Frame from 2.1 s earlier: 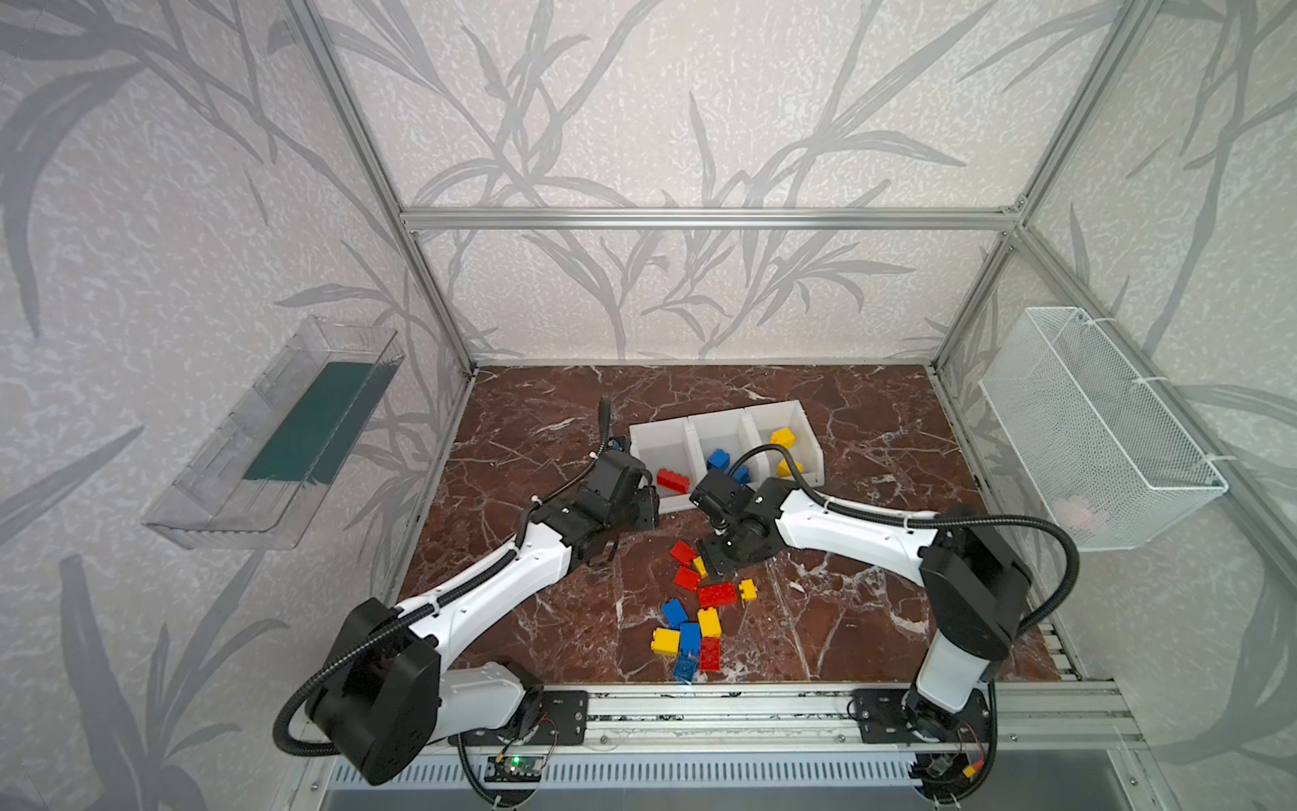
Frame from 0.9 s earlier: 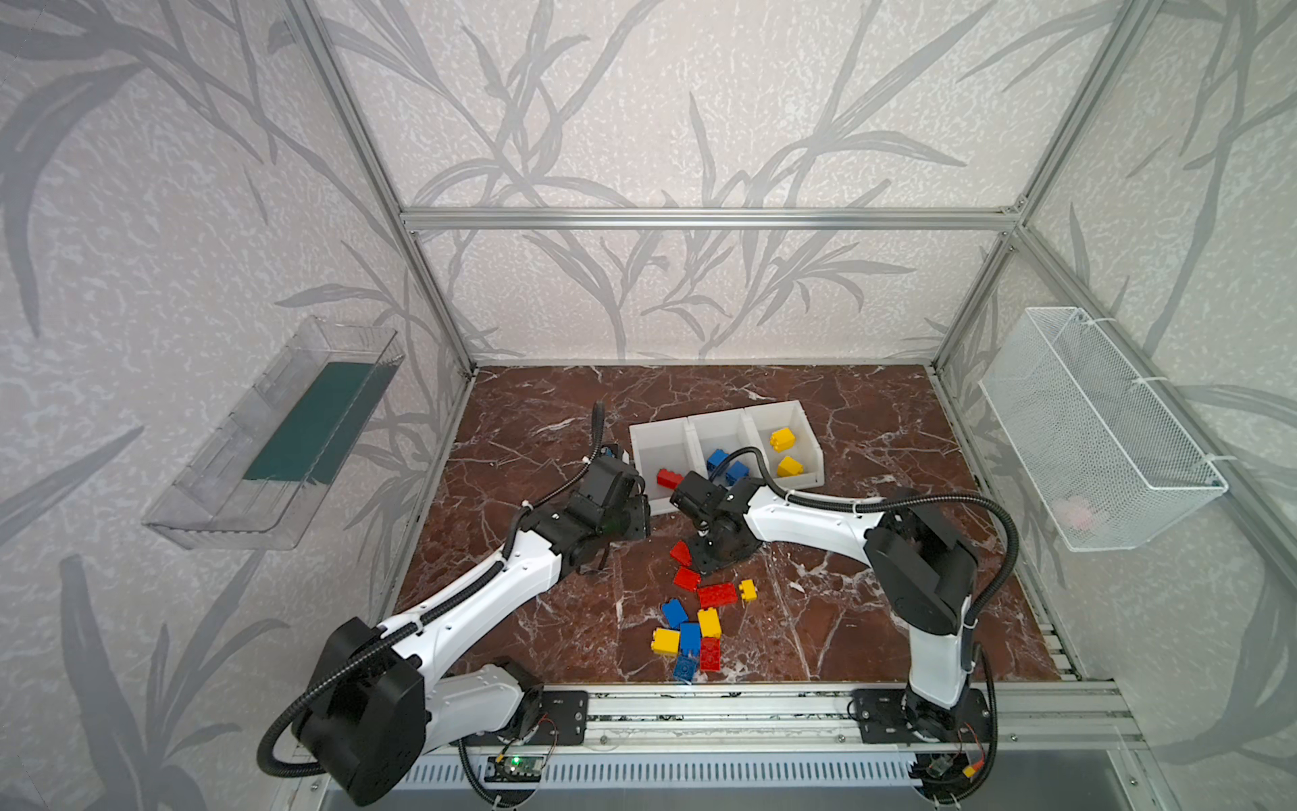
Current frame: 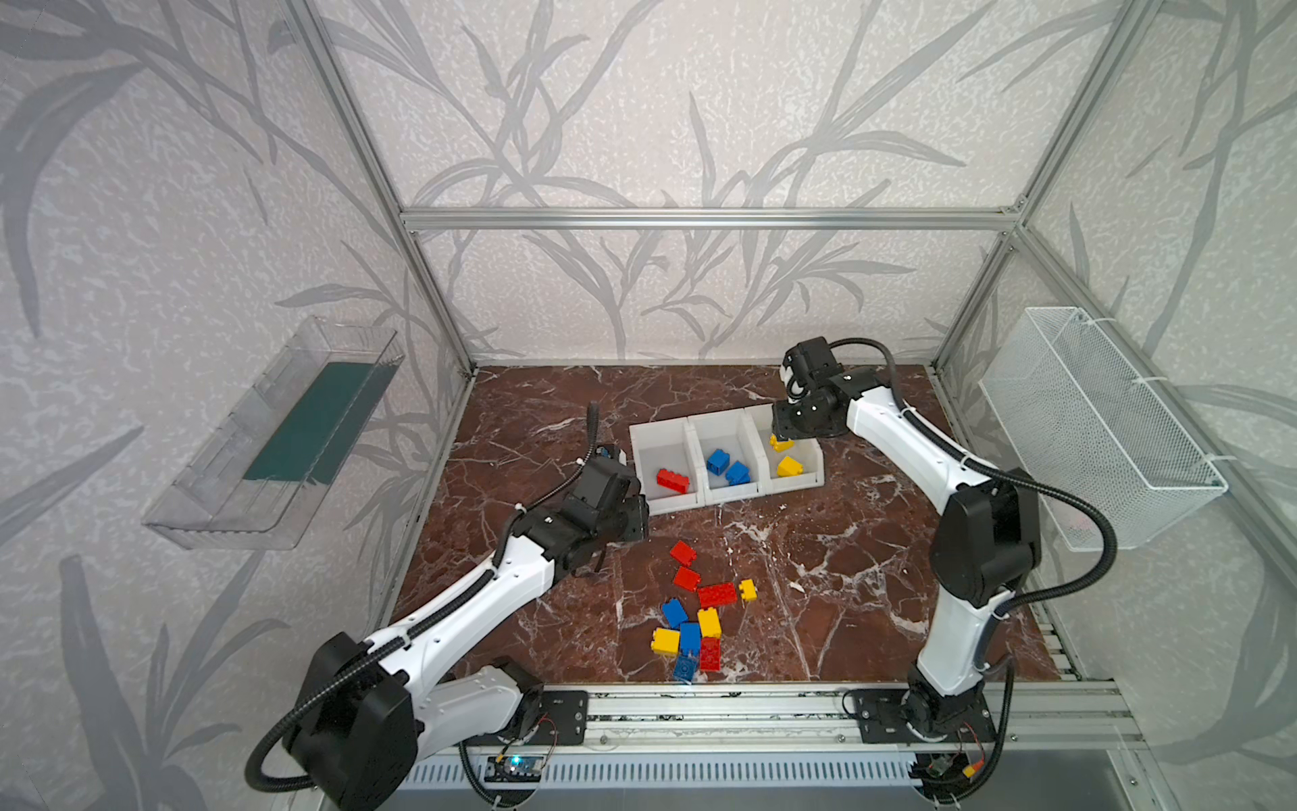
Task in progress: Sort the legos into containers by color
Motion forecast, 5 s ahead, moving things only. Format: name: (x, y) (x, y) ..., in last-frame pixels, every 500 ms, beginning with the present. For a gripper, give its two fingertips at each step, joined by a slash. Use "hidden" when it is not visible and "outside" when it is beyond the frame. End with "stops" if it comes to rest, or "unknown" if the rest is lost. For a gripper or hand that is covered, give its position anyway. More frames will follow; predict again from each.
robot's left gripper: (621, 512)/(648, 510) (612, 519)/(639, 516) (612, 521)/(639, 518) (632, 539)/(659, 539) (667, 545)/(695, 554) (676, 545)/(701, 561) (677, 553)/(697, 567) (681, 552)/(698, 563) (684, 470)/(703, 477) (667, 462)/(686, 467) (664, 456)/(689, 463)
robot's right gripper: (772, 429)/(794, 427) (769, 436)/(794, 435) (769, 435)/(796, 434) (788, 473)/(818, 470) (813, 529)/(846, 528) (825, 538)/(859, 539) (826, 542)/(860, 543) stops

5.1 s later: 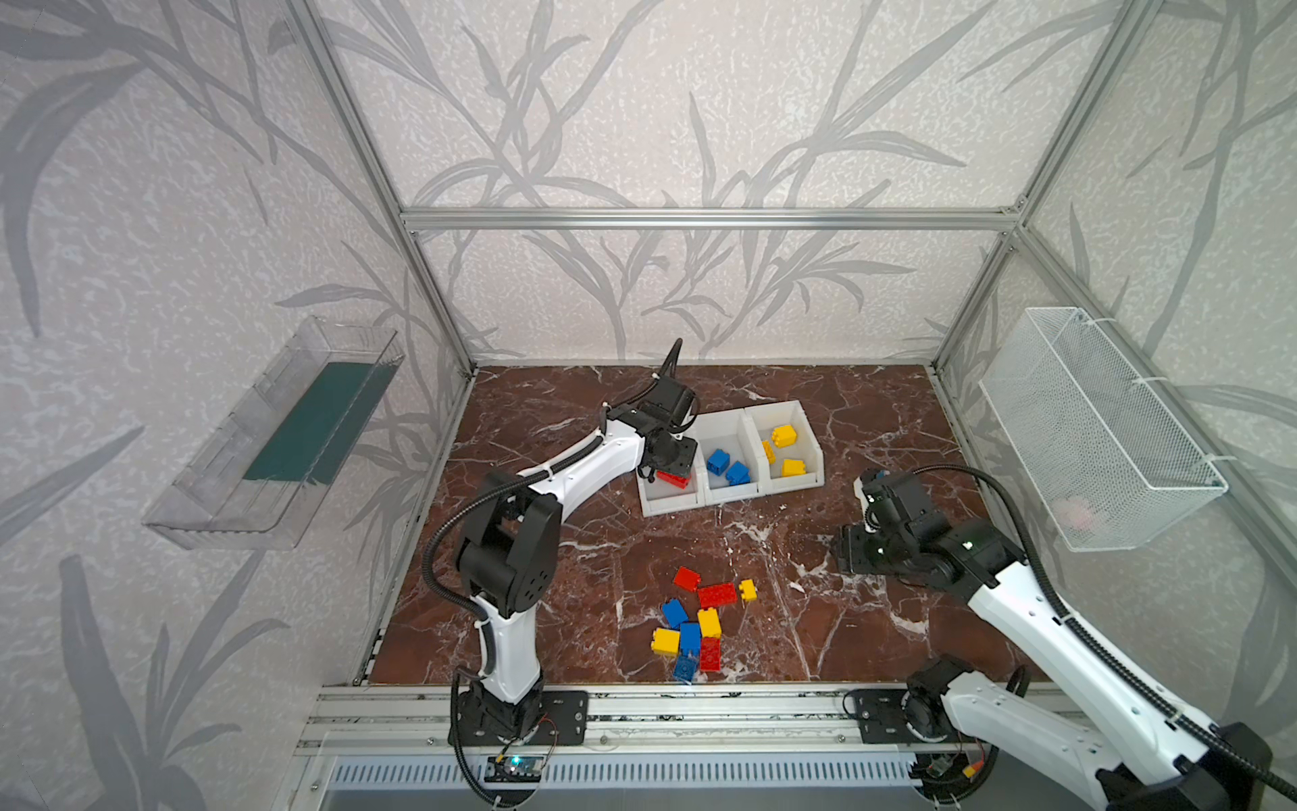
long red lego brick: (717, 594) (717, 594) (717, 594) (717, 594) hidden hidden hidden hidden hidden hidden (659, 487)
robot's left gripper: (663, 456)/(688, 462) (652, 461)/(679, 467) (619, 486)/(650, 490) (598, 505)/(630, 506) (597, 516)/(629, 516) (598, 516)/(630, 517) (601, 517)/(633, 518) (601, 517)/(633, 518) (599, 516)/(631, 516) (593, 523)/(625, 521) (589, 529)/(621, 527)
robot's right gripper: (830, 547)/(864, 548) (830, 551)/(864, 553) (783, 578)/(816, 572) (703, 597)/(737, 583) (693, 601)/(731, 588) (696, 603)/(733, 591) (696, 600)/(728, 591) (696, 591)/(725, 581) (675, 545)/(704, 534) (657, 478)/(684, 469) (648, 468)/(679, 458)

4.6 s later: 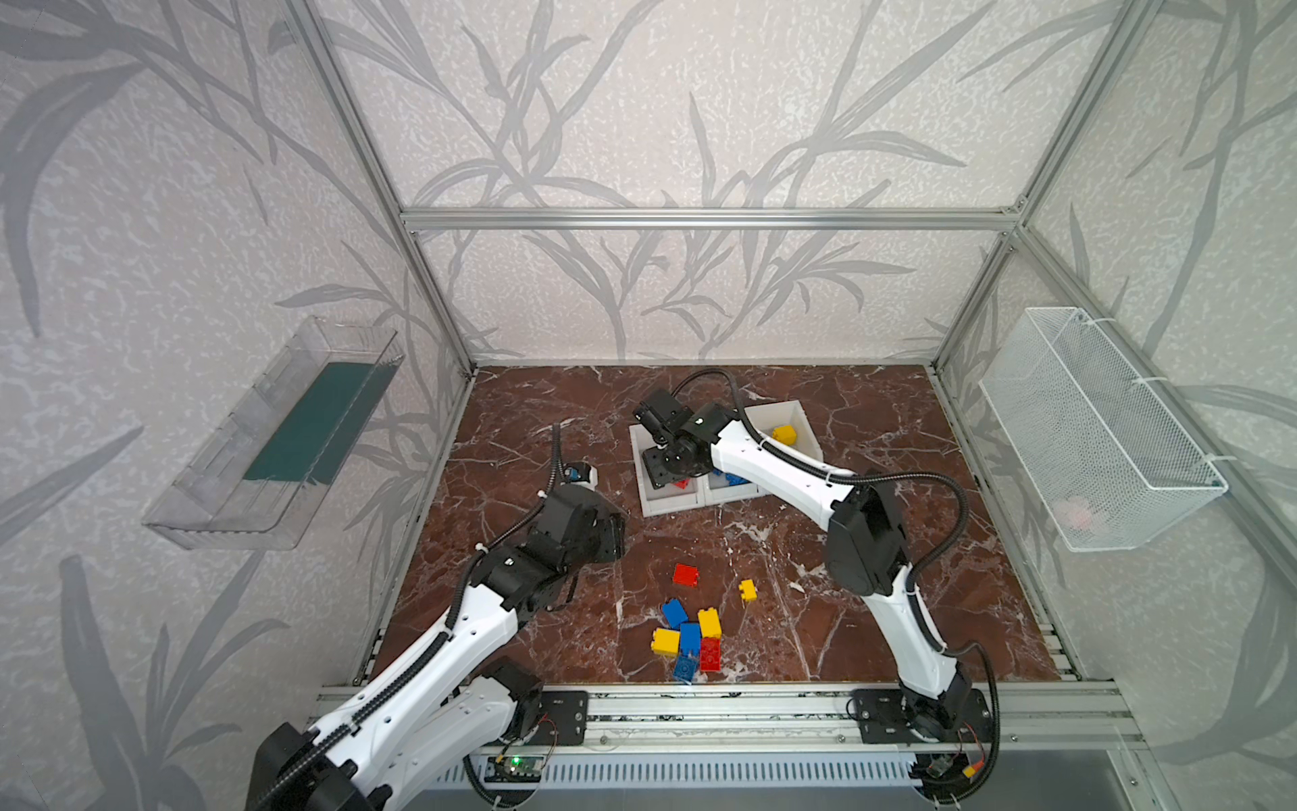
yellow lego brick: (709, 622) (709, 622) (709, 622) (709, 622) (709, 622) (709, 622) (711, 624) hidden hidden hidden (776, 456)
robot's left gripper: (592, 524)/(624, 523) (589, 530)/(621, 528) (598, 537)/(629, 536) (627, 554)/(657, 559) (658, 576)/(688, 587) (691, 616)/(722, 627) (712, 617)/(742, 629) (715, 621)/(742, 638) (727, 611)/(741, 621) (767, 456)/(781, 462) (773, 436)/(787, 442)
robot's right gripper: (653, 473)/(680, 464) (649, 470)/(680, 459) (684, 484)/(717, 472) (773, 524)/(812, 518) (794, 553)/(833, 550) (805, 562)/(844, 559) (814, 567)/(855, 565) (816, 569)/(856, 568) (823, 567)/(864, 568) (839, 557)/(880, 563) (831, 568)/(872, 572)

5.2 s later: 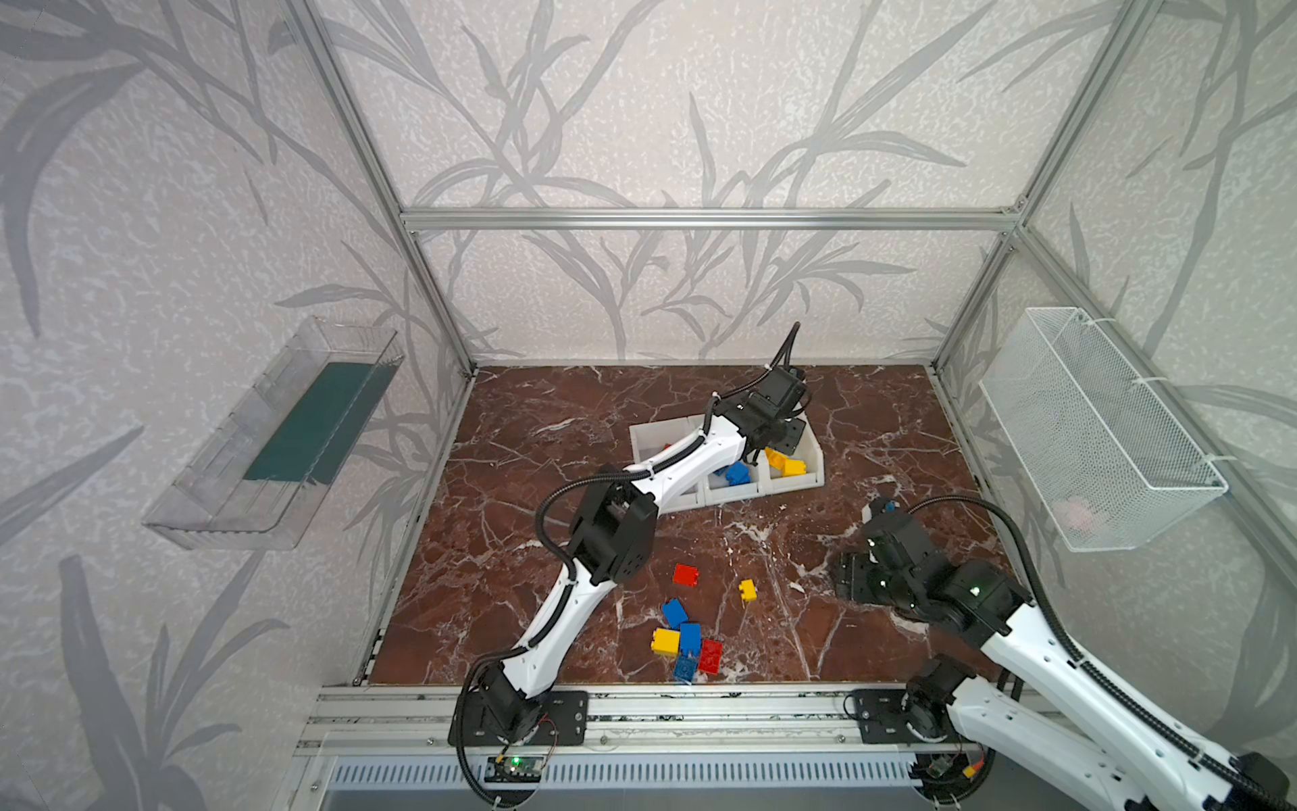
blue lego brick: (689, 639) (689, 639) (689, 639) (689, 639) hidden hidden hidden hidden hidden hidden (717, 476)
robot's left gripper: (774, 424)/(796, 433) (766, 422)/(792, 433) (690, 430)/(719, 437) (596, 489)/(630, 487) (559, 519)/(594, 512) (560, 521)/(595, 514) (560, 522)/(595, 514) (561, 522)/(596, 514) (562, 522)/(597, 515) (570, 527)/(604, 519) (578, 541)/(611, 534)
robot's right gripper: (831, 569)/(871, 573) (831, 572)/(872, 576) (818, 588)/(857, 588) (738, 626)/(775, 608) (677, 644)/(709, 622) (683, 645)/(708, 629) (679, 647)/(702, 633) (694, 633)/(714, 622) (701, 618)/(715, 611) (719, 452)/(734, 449) (712, 453)/(739, 447)

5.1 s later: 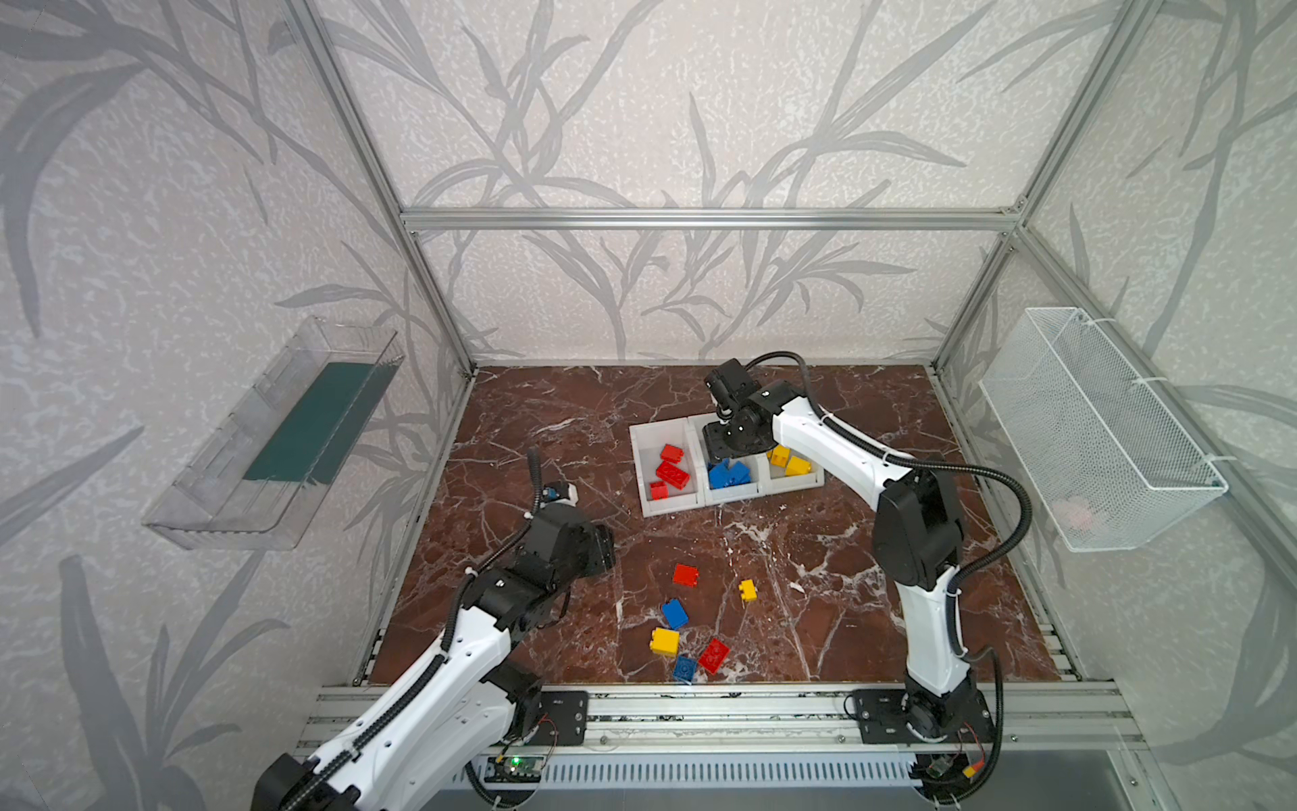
robot's left gripper: (580, 542)/(613, 534) (594, 551)/(626, 545) (631, 572)/(663, 575) (651, 607)/(684, 610) (673, 609)/(705, 612) (688, 607)/(720, 619) (685, 616)/(702, 625) (730, 548)/(743, 557) (725, 444)/(737, 449) (718, 434)/(743, 445) (688, 440)/(716, 449)
robot's right gripper: (711, 450)/(739, 445) (720, 453)/(751, 447) (764, 503)/(798, 500) (786, 529)/(821, 529) (791, 531)/(827, 532) (799, 532)/(837, 534) (800, 533)/(837, 536) (807, 528)/(845, 532) (820, 537)/(859, 541) (825, 543)/(864, 548) (816, 558)/(854, 560)

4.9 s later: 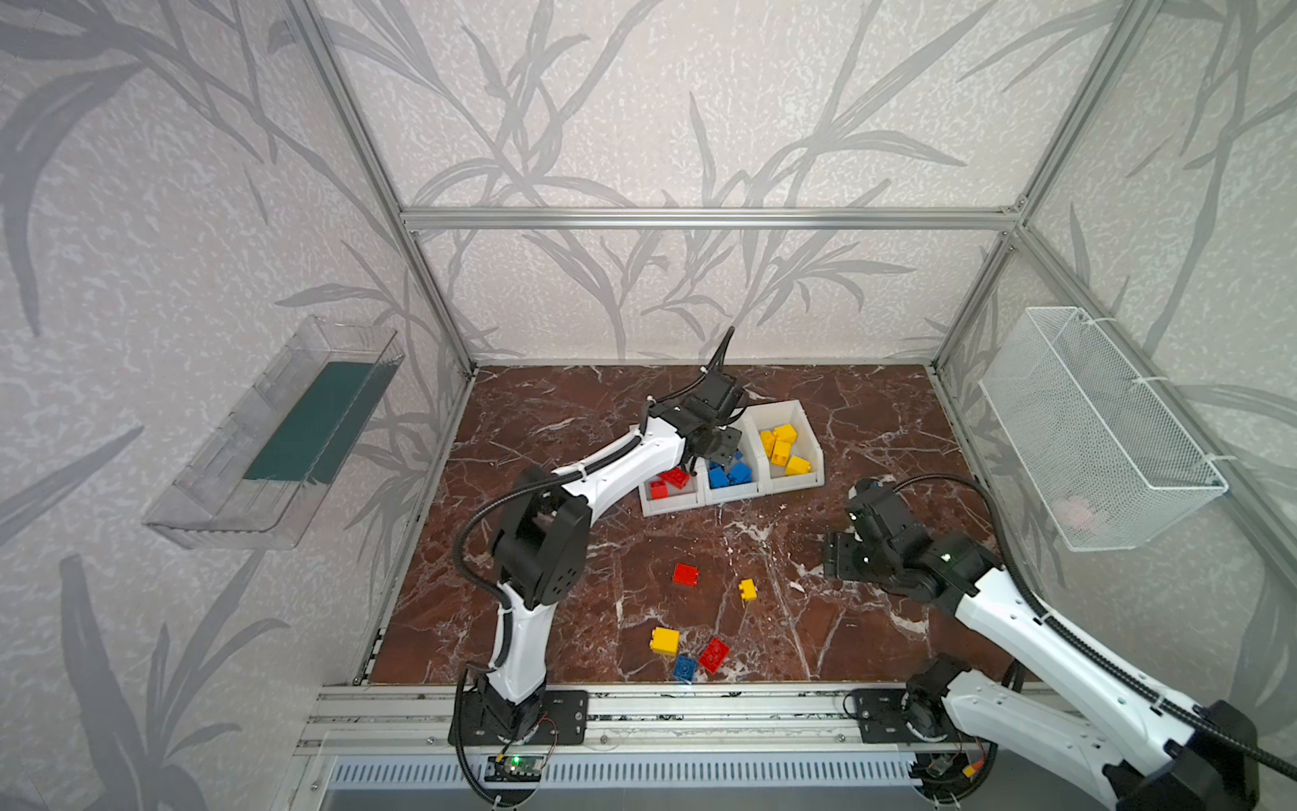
small yellow lego brick: (748, 590) hidden hidden hidden hidden (776, 472) stops
robot's left gripper: (700, 435)/(727, 445) (633, 472)/(665, 477) (610, 499)/(643, 500) (608, 501)/(642, 501) (603, 507)/(637, 506) (598, 519)/(631, 515) (600, 522)/(633, 517) (602, 554)/(637, 551) (633, 606)/(672, 610) (644, 644)/(683, 650) (654, 648)/(686, 653)
robot's right gripper: (821, 552)/(860, 556) (771, 590)/(804, 585) (728, 591)/(752, 585) (738, 592)/(750, 588) (759, 488)/(770, 486) (773, 451)/(791, 449) (768, 452)/(794, 449) (774, 476)/(800, 475) (788, 513)/(815, 514) (793, 521)/(820, 521) (795, 526)/(823, 527)

